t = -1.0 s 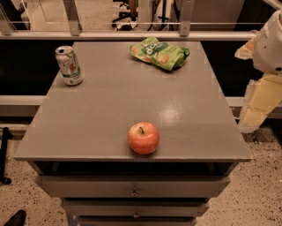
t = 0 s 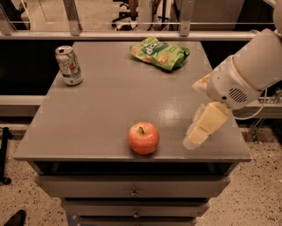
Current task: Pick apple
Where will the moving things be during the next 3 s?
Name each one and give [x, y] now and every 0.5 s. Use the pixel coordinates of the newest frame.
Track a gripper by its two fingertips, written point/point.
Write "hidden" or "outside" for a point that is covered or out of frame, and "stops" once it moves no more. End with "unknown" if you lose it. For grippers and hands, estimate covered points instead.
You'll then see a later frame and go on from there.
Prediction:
red apple: [144, 138] [144, 138] [144, 138] [143, 139] [143, 140] [153, 126] [163, 111]
robot gripper: [188, 146]/[193, 86] [158, 156]/[167, 98] [139, 170]/[150, 109] [139, 162]/[147, 119] [139, 155]/[145, 129] [149, 140]/[155, 115] [159, 124]/[166, 100]

